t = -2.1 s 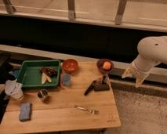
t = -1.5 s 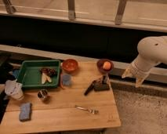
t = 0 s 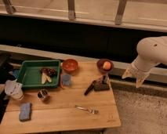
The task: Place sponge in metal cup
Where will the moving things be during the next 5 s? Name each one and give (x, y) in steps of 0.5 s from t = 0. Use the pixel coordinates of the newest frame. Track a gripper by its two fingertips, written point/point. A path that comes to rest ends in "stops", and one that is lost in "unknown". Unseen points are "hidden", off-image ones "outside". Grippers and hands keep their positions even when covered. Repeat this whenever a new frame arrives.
robot's right gripper: (125, 77)/(141, 87) (110, 76)/(126, 84) (87, 77)/(102, 84) (76, 81)/(92, 86) (71, 82)/(88, 86) (49, 87)/(66, 88) (33, 98)/(51, 96) (34, 97)/(52, 96) (27, 100)/(44, 98) (23, 105)/(40, 103) (18, 106)/(35, 104)

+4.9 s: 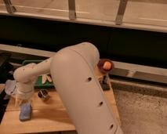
blue sponge: (25, 112) (25, 112) (25, 112) (25, 112) (25, 112) (24, 112) (20, 107) (24, 98) (33, 91) (37, 91) (40, 92)
robot's right gripper: (17, 106)/(35, 104) (19, 106)/(36, 104) (19, 107)/(36, 105) (19, 109)/(35, 107) (22, 110)/(35, 109) (26, 110)/(30, 110) (23, 106)/(28, 106) (26, 98)/(31, 97) (39, 88)/(43, 88) (41, 90)/(45, 90) (43, 90)/(49, 92)

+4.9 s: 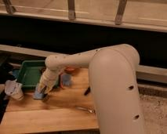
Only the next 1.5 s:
robot's right gripper: (43, 90)/(48, 91) (39, 89)/(53, 93) (37, 87)/(55, 92) (37, 86)/(55, 90)

